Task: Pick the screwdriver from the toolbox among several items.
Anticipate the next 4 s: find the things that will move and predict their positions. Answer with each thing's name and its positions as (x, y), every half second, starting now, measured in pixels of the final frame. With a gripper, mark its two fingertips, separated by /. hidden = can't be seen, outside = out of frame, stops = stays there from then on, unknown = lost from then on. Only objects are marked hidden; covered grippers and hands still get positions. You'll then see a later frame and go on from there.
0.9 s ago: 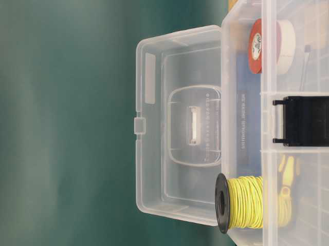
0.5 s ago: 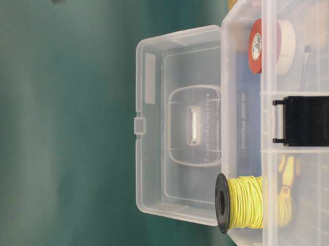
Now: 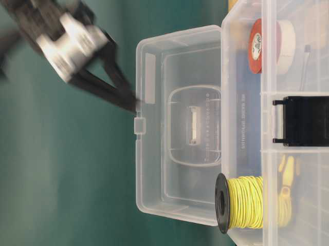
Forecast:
yellow and black screwdriver: (294, 132) (294, 132) (292, 132) (256, 128) (198, 127) (288, 160) hidden hidden hidden
black robot gripper: (137, 112)/(140, 104) (243, 153)/(244, 146) (284, 163)/(286, 154) (257, 155)/(259, 145) (199, 158)/(203, 148) (295, 199)/(295, 183) outside outside (151, 77)/(161, 65)

